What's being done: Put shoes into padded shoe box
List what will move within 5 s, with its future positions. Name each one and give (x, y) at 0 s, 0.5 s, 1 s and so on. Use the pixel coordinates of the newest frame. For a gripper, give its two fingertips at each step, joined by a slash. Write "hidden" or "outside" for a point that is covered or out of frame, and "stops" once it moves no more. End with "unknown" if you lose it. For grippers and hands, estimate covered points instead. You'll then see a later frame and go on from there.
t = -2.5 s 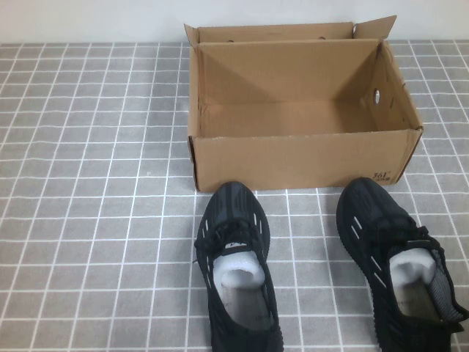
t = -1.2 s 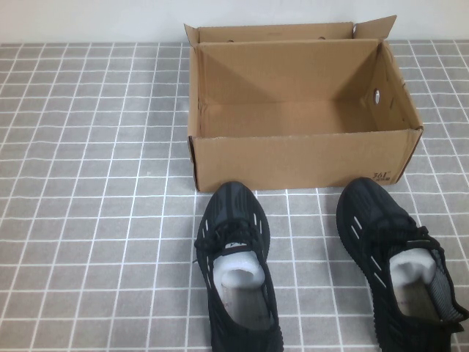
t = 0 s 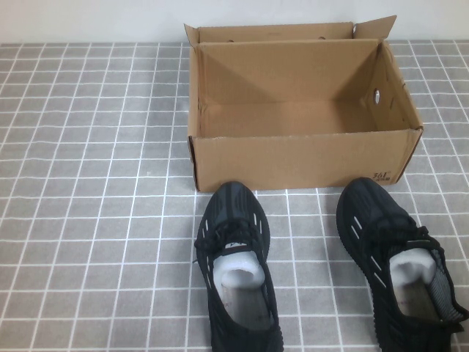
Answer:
black sneaker: (400, 267) (400, 267) (400, 267) (400, 267) (400, 267) (400, 267) (400, 267) (401, 266) (391, 273) (377, 250) (360, 173)
robot's right gripper: outside outside outside outside outside outside (417, 258)/(433, 221) (407, 254)/(416, 235) (414, 233)/(415, 231) (404, 193)/(405, 192) (394, 117)/(396, 116)

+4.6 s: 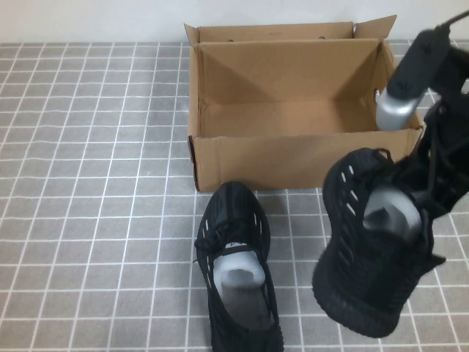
black sneaker: (374, 244) (357, 155) (334, 116) (310, 77) (291, 46) (285, 50) (283, 49) (294, 40) (296, 52) (294, 69) (294, 84)
robot's right gripper: (397, 183)/(398, 181) (391, 92)/(392, 90) (347, 17)/(349, 17) (317, 10)/(319, 11) (316, 14)/(317, 15) (304, 28)/(305, 29) (296, 30)/(297, 31) (318, 1)/(320, 1) outside (309, 51)/(311, 52) (304, 60)/(305, 60)

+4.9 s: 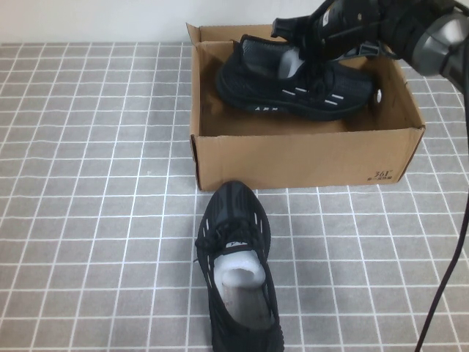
black sneaker: (293, 82) (296, 91) (296, 103) stops
robot's right gripper: (305, 57)/(306, 57) (301, 65)/(303, 65) (298, 60)/(308, 61) outside outside outside outside outside outside outside outside

